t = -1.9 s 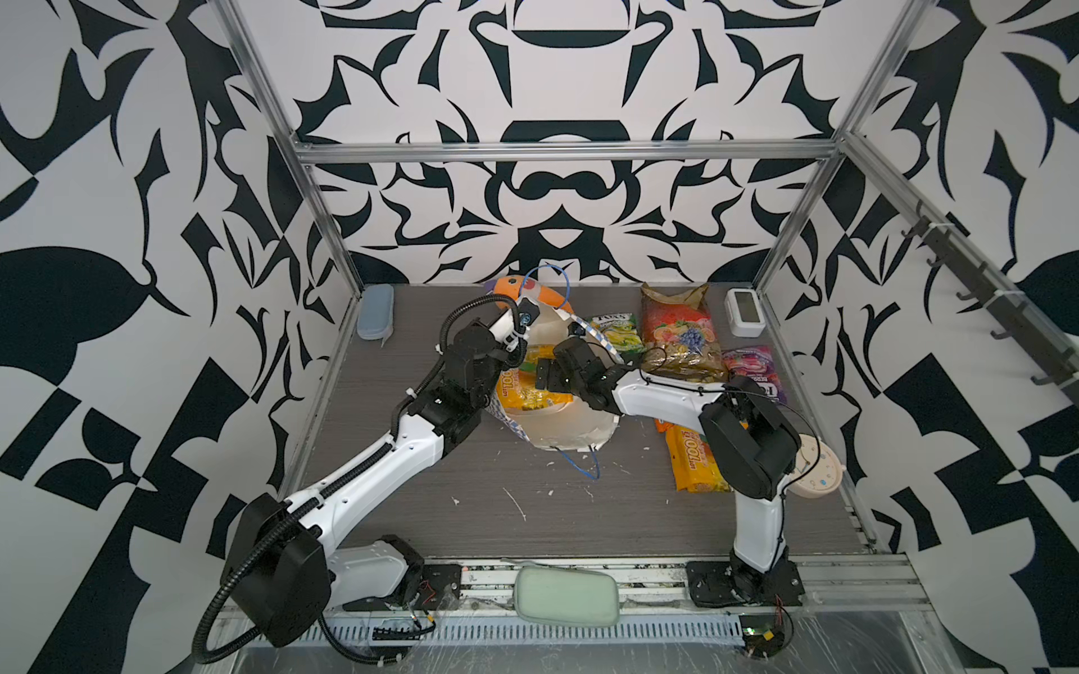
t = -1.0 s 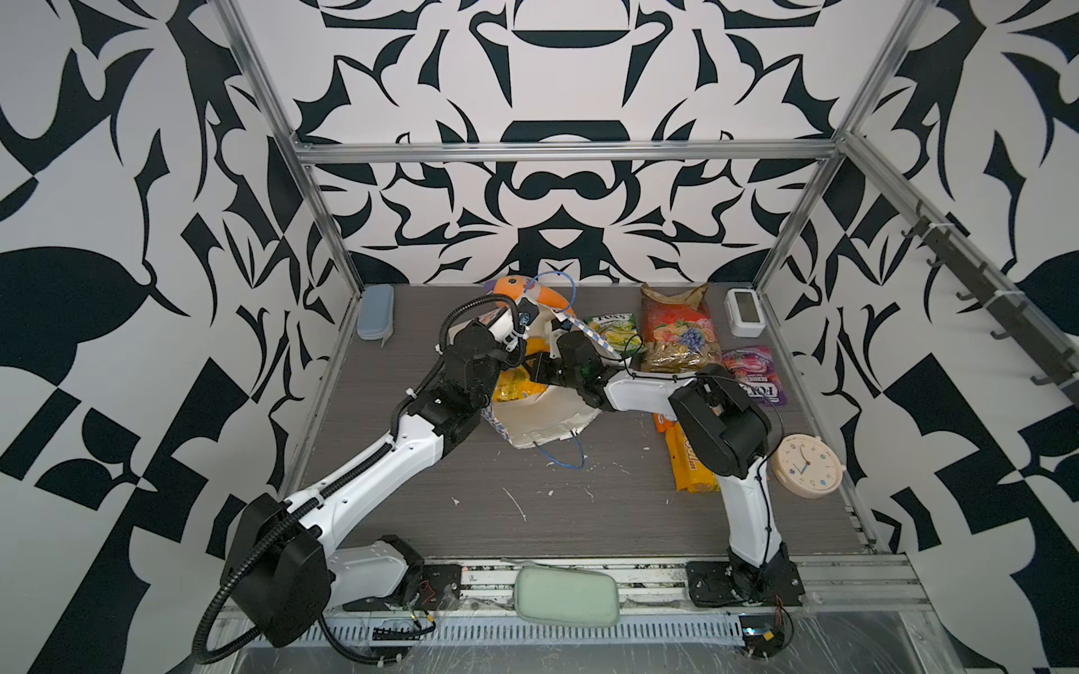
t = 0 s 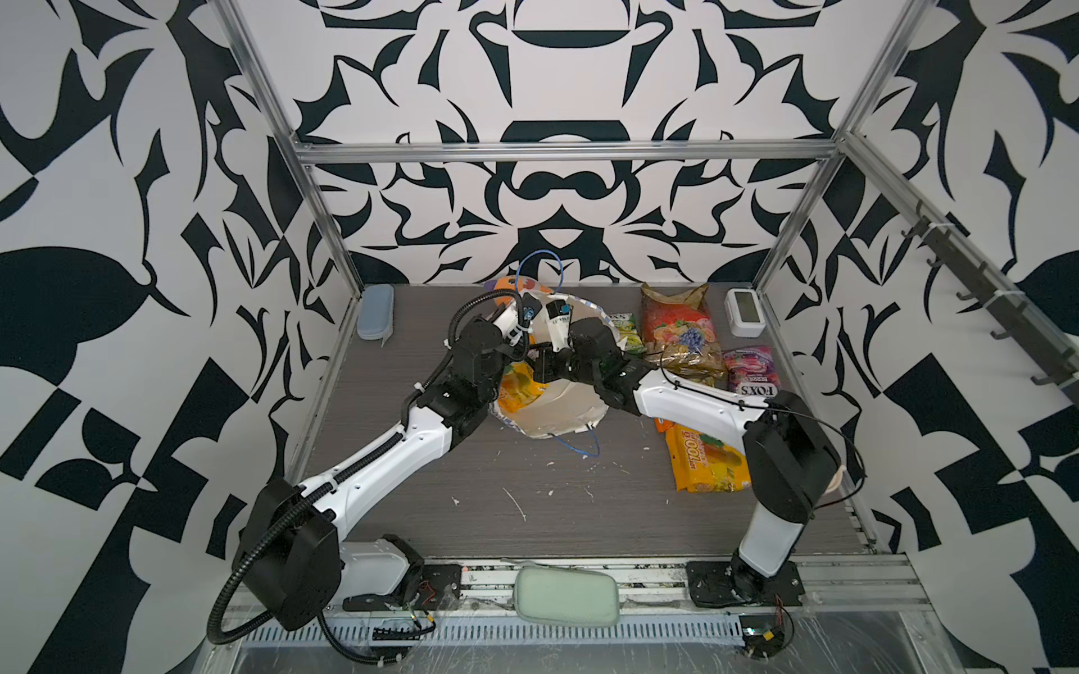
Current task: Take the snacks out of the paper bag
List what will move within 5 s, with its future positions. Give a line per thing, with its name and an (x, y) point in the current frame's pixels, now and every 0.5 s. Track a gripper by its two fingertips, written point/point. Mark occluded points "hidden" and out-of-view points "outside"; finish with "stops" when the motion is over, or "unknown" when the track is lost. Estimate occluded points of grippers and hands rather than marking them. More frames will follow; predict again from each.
yellow snack pouch: (519, 376) (526, 372) (529, 371) (529, 381) (526, 384) (523, 367) (524, 365) (524, 364) (522, 359) (517, 353) (519, 347)
right gripper: (528, 349)/(531, 372) (531, 345)/(544, 375) (532, 342)/(550, 375) (529, 359)/(551, 389) (528, 372)/(553, 401) (526, 369)/(545, 393) (512, 344)/(511, 367) (518, 344)/(513, 365) (518, 341)/(516, 356) (516, 340)/(519, 349) (518, 328)/(521, 337)

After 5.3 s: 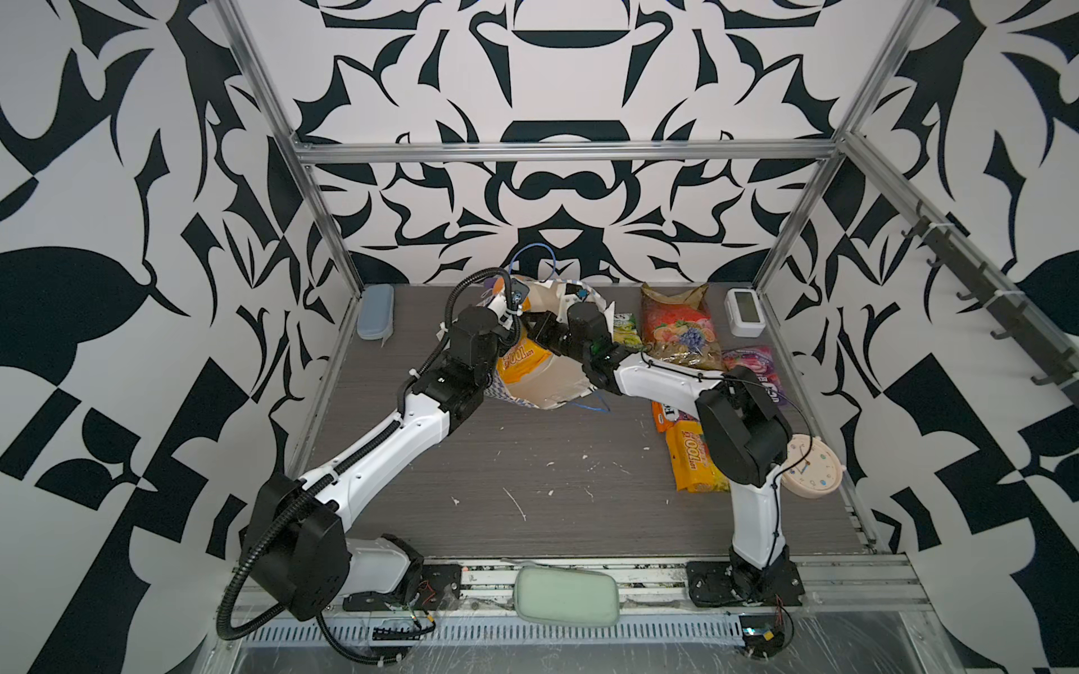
blue checkered paper bag: (534, 340) (534, 339) (531, 340) (526, 336) (522, 332) (520, 329) (519, 328) (510, 336) (505, 345) (506, 353) (508, 356)
yellow snack pouch: (524, 344) (533, 339) (551, 332) (580, 320) (603, 308) (619, 299) (636, 315) (636, 358) (636, 392) (635, 402) (631, 407)
left gripper: (513, 325)/(518, 329) (514, 325)/(519, 329) (514, 325)/(519, 329) (517, 324)/(522, 328) (518, 322)/(523, 325) (510, 312)/(515, 315) (495, 297)/(500, 300) (475, 306)/(480, 310) (458, 322)/(463, 326) (451, 345)/(457, 353) (454, 340)/(462, 357)
right gripper: (521, 315)/(523, 324) (529, 310)/(533, 318) (553, 303)/(556, 312) (589, 296)/(592, 305) (619, 288)/(622, 296) (635, 278)/(639, 286) (650, 292)/(654, 300) (648, 334)/(651, 343) (646, 370)/(649, 378) (644, 382)/(646, 391) (641, 386)/(642, 395)

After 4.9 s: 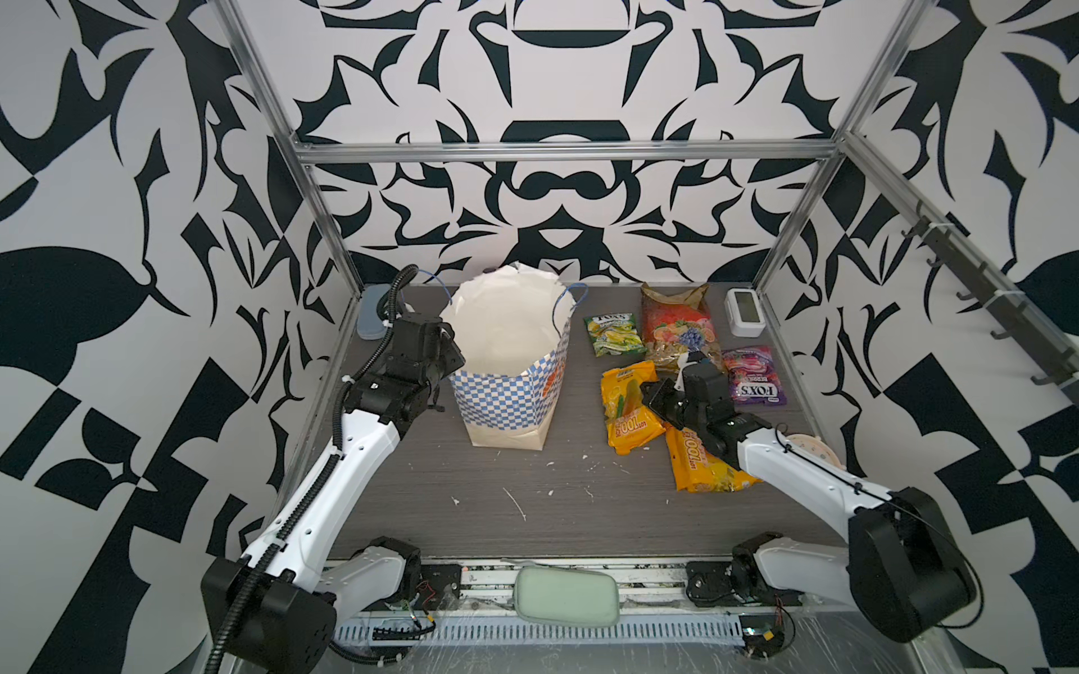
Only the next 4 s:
left gripper: (454, 345)/(460, 359) (454, 324)/(467, 352) (400, 342)/(419, 373) (374, 358)/(400, 385) (398, 363)/(417, 390) (416, 375)/(429, 402) (430, 382)/(438, 411) stops
right gripper: (641, 386)/(642, 394) (641, 388)/(642, 398) (641, 386)/(641, 399) (651, 373)/(647, 394) (680, 369)/(675, 394) (696, 383)/(691, 410) (691, 391)/(688, 418) stops

